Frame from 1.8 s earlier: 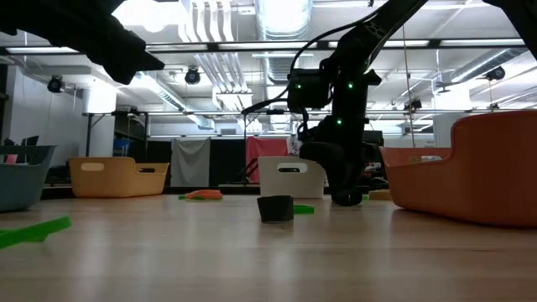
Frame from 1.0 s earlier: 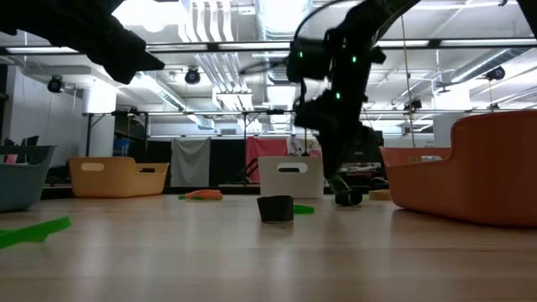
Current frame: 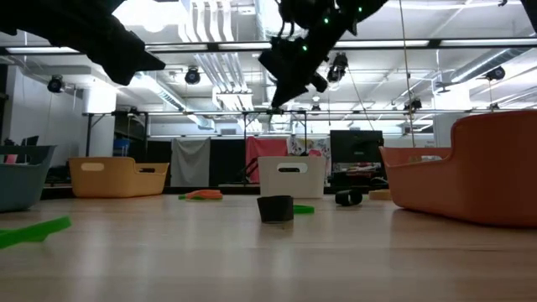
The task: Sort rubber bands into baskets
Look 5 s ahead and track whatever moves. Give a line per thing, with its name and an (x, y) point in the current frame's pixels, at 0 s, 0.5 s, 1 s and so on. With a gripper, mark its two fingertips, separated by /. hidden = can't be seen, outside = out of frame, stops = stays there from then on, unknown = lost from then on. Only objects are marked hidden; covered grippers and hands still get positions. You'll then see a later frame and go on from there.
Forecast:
green rubber band: (275, 114) (283, 131) (291, 148) hidden hidden hidden hidden hidden hidden hidden hidden
robot's left gripper: (158, 59)/(163, 64) (159, 61)/(164, 66) (159, 61)/(164, 66) (159, 62)/(164, 66) (170, 64)/(174, 67) (183, 58)/(183, 55) (193, 56)/(191, 48) (216, 111)/(212, 111) (255, 149)/(247, 155) (273, 161)/(264, 166) (278, 189)/(268, 194)
robot's right gripper: (274, 105)/(274, 105) (289, 130)/(289, 130) (290, 147)/(294, 148) (281, 145)/(290, 147) (272, 104)/(276, 109) (301, 92)/(300, 96) (331, 94)/(330, 95) (338, 98)/(337, 100) (333, 90)/(332, 92) stops

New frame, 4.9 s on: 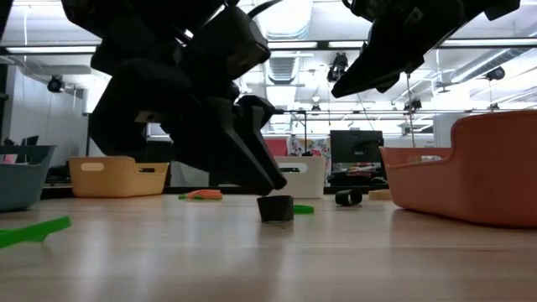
wide black rubber band: (275, 209) (275, 208) (271, 204) (236, 173) (192, 135) hidden hidden hidden hidden hidden hidden
robot's left gripper: (278, 184)/(268, 189) (276, 203)/(264, 208) (270, 209)/(260, 214) (261, 201)/(261, 201) (122, 128)/(122, 128) outside outside outside (80, 60)/(65, 49) (87, 68)/(70, 64) (59, 35)/(48, 32)
robot's right gripper: (335, 91)/(334, 93) (335, 91)/(334, 93) (335, 91)/(334, 93) (335, 91)/(334, 93) (334, 91)/(333, 93) (333, 90)/(332, 92) (333, 90)/(332, 92) (332, 89)/(331, 91) (313, 41)/(313, 46) (244, 19)/(246, 27) (149, 41)/(156, 48)

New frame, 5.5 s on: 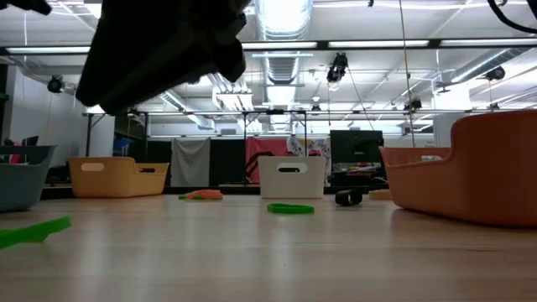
green rubber band: (27, 233) (27, 233) (27, 233) (28, 238) (28, 237) (28, 234) (38, 227) (50, 219) (61, 211) (142, 140) (206, 82)
robot's left gripper: (44, 8)/(30, 4) outside (70, 4)/(61, 2) outside outside outside outside stops
robot's right gripper: (85, 94)/(102, 100) (116, 126)/(137, 125) (44, 135)/(84, 140) (57, 210)/(98, 204) (55, 228)/(99, 221) (34, 180)/(73, 181) outside/(40, 228) (37, 249)/(42, 247) (51, 206)/(52, 206) (123, 106)/(123, 106) (194, 64)/(194, 64)

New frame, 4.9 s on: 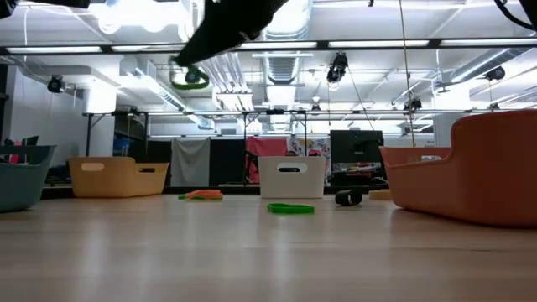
green rubber band: (189, 74) (273, 117) (298, 145) (298, 148) hidden hidden hidden hidden hidden hidden hidden
robot's left gripper: (85, 2)/(80, 1) (85, 2)/(80, 2) (91, 2)/(87, 3) outside outside outside (112, 50)/(107, 47) (167, 71)/(163, 70) (199, 128)/(198, 129) (203, 135)/(203, 135) (210, 163)/(210, 165)
robot's right gripper: (179, 62)/(179, 62) (261, 108)/(261, 108) (294, 136)/(294, 136) (295, 139)/(297, 139) (303, 137)/(308, 137) (321, 126)/(325, 126) (309, 108)/(312, 110) (328, 102)/(328, 105) (330, 93)/(332, 98) (332, 118)/(336, 121) (328, 117)/(331, 120)

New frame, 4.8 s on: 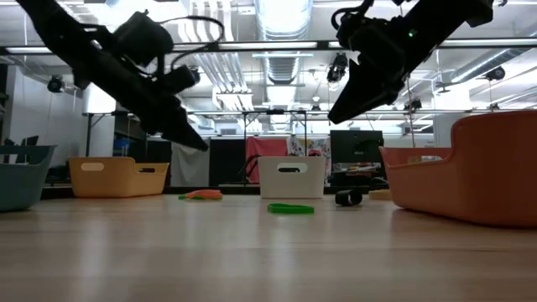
orange rubber band: (203, 194) (203, 194) (203, 194) (197, 189) (189, 184) (183, 155) (182, 152) (179, 186) (179, 197) stops
orange rubber band: (207, 195) (207, 195) (207, 195) (205, 192) (201, 189) (192, 160) (192, 159) (191, 191) (186, 200) stops
robot's left gripper: (206, 147)/(206, 148) (204, 183)/(206, 187) (201, 194)/(202, 198) (202, 191)/(202, 191) (194, 181)/(194, 181) (186, 146)/(186, 146) (183, 150)/(183, 150) (176, 179)/(176, 179) (174, 180)/(173, 181) (156, 200)/(153, 202) (155, 193)/(152, 195)

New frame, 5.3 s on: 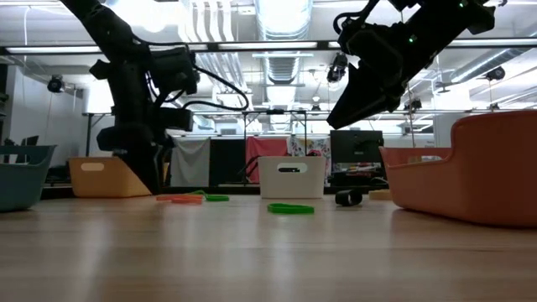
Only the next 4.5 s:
orange rubber band: (179, 197) (179, 197) (180, 194) (189, 173) (224, 125) (249, 115) (259, 120) (263, 119) (283, 111) (303, 96)
robot's left gripper: (160, 191)/(156, 192) (167, 193)/(162, 195) (161, 201)/(161, 201) (191, 149)/(191, 149) (225, 89)/(225, 89) (247, 115)/(247, 115) (252, 107)/(252, 107) (251, 109)/(251, 109) (248, 115)/(248, 110) (243, 121)/(241, 115)
robot's right gripper: (329, 124)/(333, 126) (328, 123)/(332, 126) (328, 123)/(332, 126) (318, 112)/(322, 115) (291, 62)/(293, 67) (283, 90)/(287, 91) (264, 112)/(269, 102) (256, 115)/(258, 111) (271, 121)/(271, 121) (330, 97)/(330, 97)

